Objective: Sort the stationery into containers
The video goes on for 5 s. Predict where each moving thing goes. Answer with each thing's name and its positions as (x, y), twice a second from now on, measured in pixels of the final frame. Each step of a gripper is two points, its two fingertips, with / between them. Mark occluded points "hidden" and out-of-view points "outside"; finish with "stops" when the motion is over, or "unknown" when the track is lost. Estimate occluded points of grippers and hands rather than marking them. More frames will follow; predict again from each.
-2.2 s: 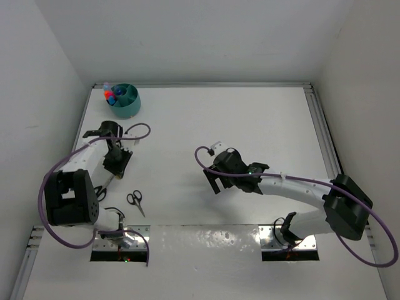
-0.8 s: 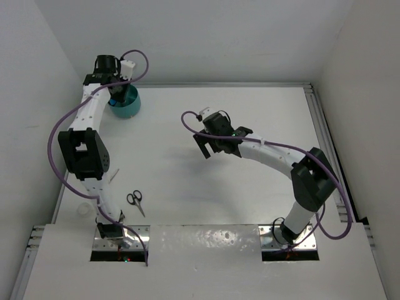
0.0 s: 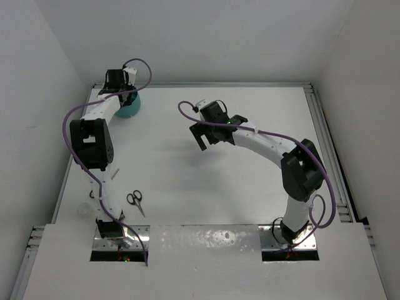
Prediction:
clear tape roll: (85, 210) (85, 210) hidden hidden hidden hidden hidden (119, 80) hidden hidden hidden
robot's left gripper: (123, 99)/(125, 99) (119, 98)/(129, 100) (113, 90)/(125, 94) (74, 203)/(89, 200) (68, 213)/(80, 210) (72, 209)/(77, 208) (74, 198)/(74, 198) (90, 91)/(90, 91) (129, 63)/(129, 63) (130, 61)/(130, 61) (137, 79)/(137, 79)
robot's right gripper: (203, 143)/(221, 132) (204, 145)/(222, 134) (203, 148)/(221, 136) (197, 154)/(214, 142) (182, 160)/(193, 154) (179, 160)/(192, 155) (184, 158)/(198, 152) (198, 151)/(213, 146) (210, 145)/(226, 142) stops

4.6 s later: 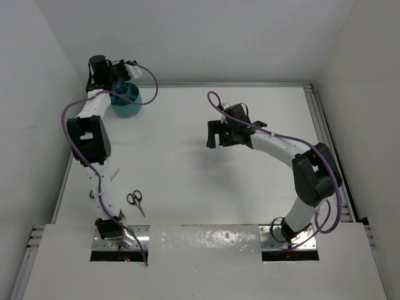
robot's left gripper: (132, 65)/(133, 65) (136, 80)/(136, 80) (134, 82)/(134, 82) (134, 82)/(134, 82) (131, 83)/(131, 83) (129, 72)/(132, 83) (128, 63)/(135, 77) (112, 57)/(116, 58) (115, 96)/(117, 96) (112, 99)/(113, 99) (105, 90)/(108, 89)

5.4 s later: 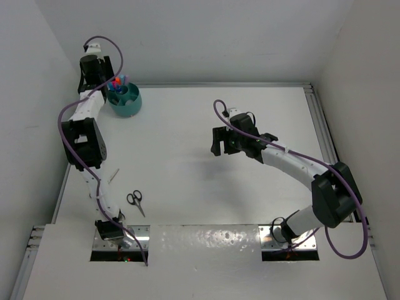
small black-handled scissors: (136, 202) (136, 202) (136, 202) (136, 202) (136, 202) (136, 202) (136, 202) (136, 202) (136, 203) (141, 200) (155, 196)
robot's left gripper: (94, 73)/(106, 72) (96, 79)/(109, 79) (90, 173)/(100, 173) (91, 184)/(97, 184) (119, 170)/(119, 175) (138, 181)/(137, 183) (44, 159)/(49, 158) (39, 167)/(45, 165) (42, 167)/(48, 165) (41, 167)/(48, 165) (48, 164)/(55, 162)
robot's right gripper: (212, 149)/(228, 145) (212, 152)/(228, 148) (210, 164)/(225, 158) (196, 170)/(209, 162) (200, 180)/(215, 174) (202, 186)/(217, 180) (145, 178)/(154, 173) (136, 192)/(140, 189) (139, 193)/(140, 192) (142, 187)/(142, 187) (159, 183)/(159, 183)

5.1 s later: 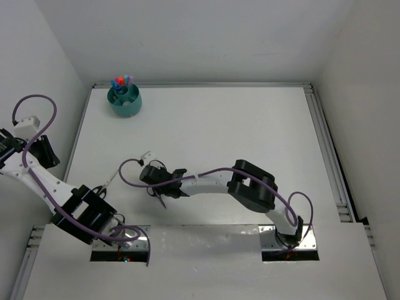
small black-handled scissors: (157, 195) (161, 157) (163, 122) (161, 114) (162, 108) (175, 120) (195, 145) (196, 146) (196, 146) (195, 145) (198, 147)
robot's left gripper: (51, 162)/(57, 161) (100, 125)/(112, 131) (142, 113)/(151, 118) (152, 107)/(158, 110) (156, 106)/(156, 106) (135, 109)/(135, 109) (129, 118)/(130, 118) (128, 119)/(129, 119) (126, 119)/(127, 119) (125, 120)/(126, 120) (129, 121)/(133, 121)
robot's right gripper: (160, 181)/(160, 181) (165, 142)/(165, 142) (170, 106)/(170, 106) (167, 101)/(167, 101) (165, 102)/(165, 102) (170, 111)/(180, 109) (210, 141)/(214, 140) (205, 140)/(209, 140) (202, 138)/(205, 138) (204, 138)/(204, 138) (208, 139)/(208, 139)

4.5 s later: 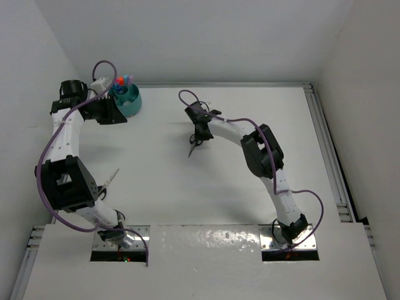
small black-handled scissors: (195, 144) (199, 147) (172, 125) (167, 128) (166, 128) (165, 129) (164, 129) (148, 102) (131, 74) (132, 73) (128, 77)
robot's left gripper: (124, 120)/(126, 120) (131, 121)/(135, 122) (163, 124)/(167, 126) (165, 113)/(168, 115) (164, 113)/(167, 114) (166, 115)/(166, 115) (166, 115)/(166, 116) (155, 101)/(155, 101) (130, 65)/(130, 65) (131, 66)/(131, 66) (124, 70)/(125, 70)
robot's right gripper: (204, 138)/(204, 138) (207, 139)/(207, 139) (180, 112)/(180, 112) (175, 115)/(175, 115) (174, 115)/(174, 115) (173, 115)/(173, 115) (172, 116)/(173, 115) (172, 120)/(185, 114) (186, 119)/(199, 113) (194, 122)/(206, 117) (194, 122)/(206, 118)

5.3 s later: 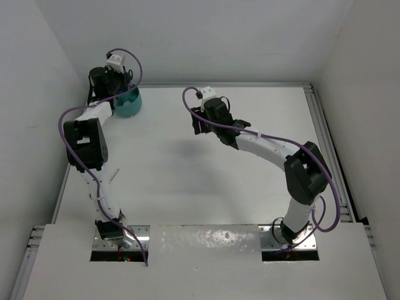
small black-handled scissors: (129, 80) (134, 86) stops
long black-handled scissors: (104, 187) (104, 187) (104, 187) (104, 187) (104, 187) (104, 187) (104, 187) (104, 187) (104, 187) (103, 184) (104, 172)
robot's left gripper: (128, 73)/(128, 73) (134, 80)/(134, 80) (129, 82)/(136, 83) (127, 76)/(140, 79) (75, 74)/(92, 78) (78, 182)/(92, 182) (80, 193)/(93, 192) (82, 197)/(91, 196) (83, 194)/(88, 193) (87, 195)/(89, 195) (88, 192)/(88, 192)
robot's right gripper: (194, 123)/(206, 119) (195, 123)/(207, 119) (195, 123)/(207, 119) (195, 126)/(207, 121) (188, 133)/(200, 127) (180, 162)/(191, 153) (189, 176)/(201, 167) (194, 173)/(204, 163) (190, 175)/(200, 166) (188, 176)/(197, 167) (188, 172)/(197, 163)

